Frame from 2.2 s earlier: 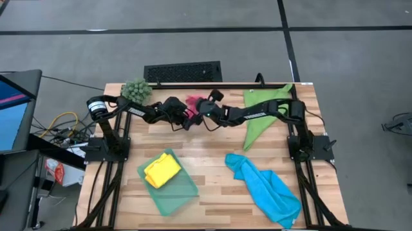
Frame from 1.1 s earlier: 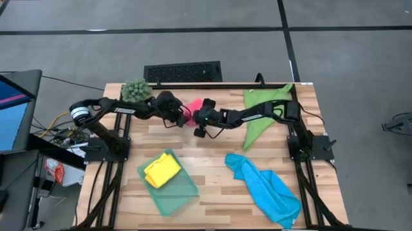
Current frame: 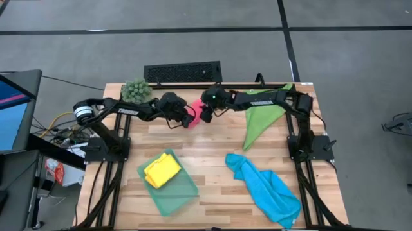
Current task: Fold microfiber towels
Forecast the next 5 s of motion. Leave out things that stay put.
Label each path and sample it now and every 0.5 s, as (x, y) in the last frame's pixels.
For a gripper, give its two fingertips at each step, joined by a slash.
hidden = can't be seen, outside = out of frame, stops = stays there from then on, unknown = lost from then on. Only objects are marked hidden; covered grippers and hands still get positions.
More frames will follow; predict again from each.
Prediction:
pink microfiber towel: (195, 114) (195, 114) (195, 114) (194, 114) (194, 115) (194, 115) (195, 116) (194, 118) (189, 128) (178, 159) (173, 185)
robot's left gripper: (195, 117)/(195, 117) (191, 124)/(191, 124) (191, 112)/(191, 112) (191, 122)/(191, 122) (189, 121)/(189, 121) (185, 109)/(191, 113) (188, 117)/(194, 122) (192, 125)/(193, 125) (192, 123)/(193, 123) (173, 168)/(173, 168) (173, 193)/(173, 193)
robot's right gripper: (200, 108)/(202, 103) (201, 115)/(203, 111) (208, 100)/(213, 96) (212, 97)/(218, 92) (224, 90)/(229, 85) (238, 90)/(244, 84) (241, 93)/(247, 88) (244, 94)/(250, 88) (256, 92)/(262, 86) (264, 94)/(270, 87) (266, 97)/(271, 90)

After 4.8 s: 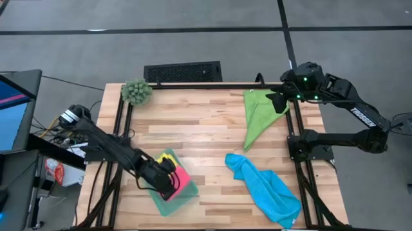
pink microfiber towel: (174, 183) (172, 189) stops
green microfiber towel: (263, 112) (263, 112) (263, 112) (263, 112) (263, 112) (263, 112) (263, 112) (263, 112) (258, 115) (252, 119) (250, 119)
robot's left gripper: (172, 187)/(172, 187) (173, 195)/(174, 196) (166, 191)/(170, 197) (159, 178)/(164, 183) (200, 132)/(205, 135) (230, 138)/(235, 142) (240, 144)/(246, 149) (245, 149)/(248, 151) (232, 148)/(232, 148) (207, 141)/(207, 141) (206, 141)/(206, 141)
robot's right gripper: (265, 96)/(271, 89) (268, 98)/(273, 92) (273, 98)/(278, 91) (277, 101)/(283, 95) (278, 101)/(285, 95) (278, 101)/(285, 95) (281, 102)/(288, 96) (286, 102)/(293, 96) (282, 99)/(288, 93) (255, 109)/(257, 99) (245, 114)/(245, 105)

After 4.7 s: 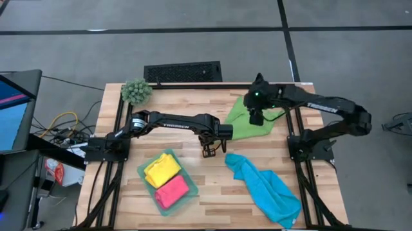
green microfiber towel: (250, 119) (250, 119) (249, 119) (249, 118) (248, 118) (234, 111) (214, 105) (215, 62) (212, 63) (211, 86) (210, 112)
robot's left gripper: (206, 140)/(206, 141) (206, 141)/(206, 141) (208, 141)/(208, 141) (209, 140)/(209, 141) (208, 139)/(208, 139) (198, 121)/(198, 121) (181, 90)/(181, 90) (172, 39)/(172, 40) (175, 45)/(175, 46) (180, 96)/(180, 96) (182, 136)/(182, 136)
robot's right gripper: (247, 110)/(248, 100) (242, 115)/(243, 106) (241, 116)/(241, 108) (239, 110)/(239, 106) (242, 109)/(242, 109) (244, 91)/(244, 91) (244, 70)/(244, 70) (248, 36)/(248, 36) (248, 43)/(248, 43) (246, 88)/(246, 88) (246, 123)/(246, 123)

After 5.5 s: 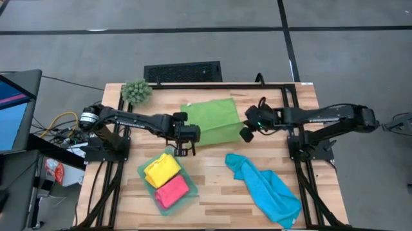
robot's left gripper: (187, 135)/(187, 135) (180, 121)/(180, 121) (183, 110)/(183, 110) (183, 109)/(183, 109) (183, 109)/(183, 109) (179, 110)/(179, 110) (180, 110)/(180, 110) (182, 108)/(182, 108) (181, 105)/(183, 108) (197, 109)/(197, 110) (207, 113)/(207, 113)
robot's right gripper: (244, 122)/(244, 122) (238, 111)/(238, 111) (239, 103)/(239, 103) (237, 105)/(237, 105) (237, 101)/(237, 101) (235, 101)/(235, 101) (236, 102)/(236, 102) (236, 101)/(237, 100) (236, 100)/(239, 96) (236, 92)/(241, 86) (231, 101)/(233, 99)

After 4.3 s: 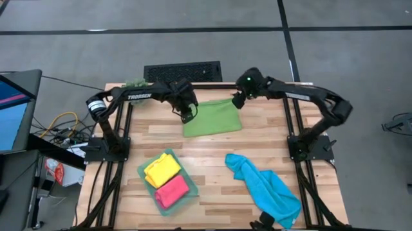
robot's left gripper: (191, 113)/(192, 115) (207, 109)/(207, 109) (204, 113)/(204, 113) (205, 112)/(205, 112) (193, 136)/(193, 139) (188, 136)/(189, 141) (186, 135)/(187, 141) (191, 133)/(191, 139) (189, 134)/(190, 141) (188, 136)/(189, 139) (192, 141)/(192, 141)
robot's right gripper: (233, 95)/(237, 90) (232, 97)/(235, 94) (231, 98)/(233, 96) (230, 98)/(231, 96) (238, 121)/(239, 118) (239, 129)/(239, 126) (238, 124)/(239, 121) (238, 127)/(238, 122) (238, 132)/(239, 125) (238, 130)/(239, 128) (241, 130)/(242, 129)

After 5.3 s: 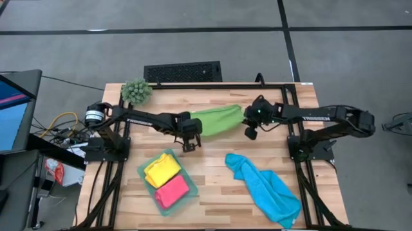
green microfiber towel: (214, 121) (215, 119) (215, 118) (214, 117) (214, 117) (215, 117) (218, 116) (219, 116) (219, 116) (221, 124) (223, 135)
robot's left gripper: (193, 134)/(193, 134) (191, 120)/(191, 120) (192, 118)/(192, 118) (191, 115)/(191, 116) (188, 107)/(191, 112) (200, 102)/(202, 105) (203, 117)/(203, 118) (205, 115)/(205, 115) (206, 121)/(206, 121) (208, 130)/(208, 130) (218, 134)/(218, 135)
robot's right gripper: (242, 123)/(242, 122) (239, 115)/(240, 114) (237, 111)/(238, 110) (237, 112)/(239, 108) (240, 108)/(243, 103) (233, 104)/(236, 101) (238, 106)/(241, 104) (236, 98)/(239, 96) (235, 114)/(238, 111) (241, 125)/(243, 123) (240, 124)/(242, 122)

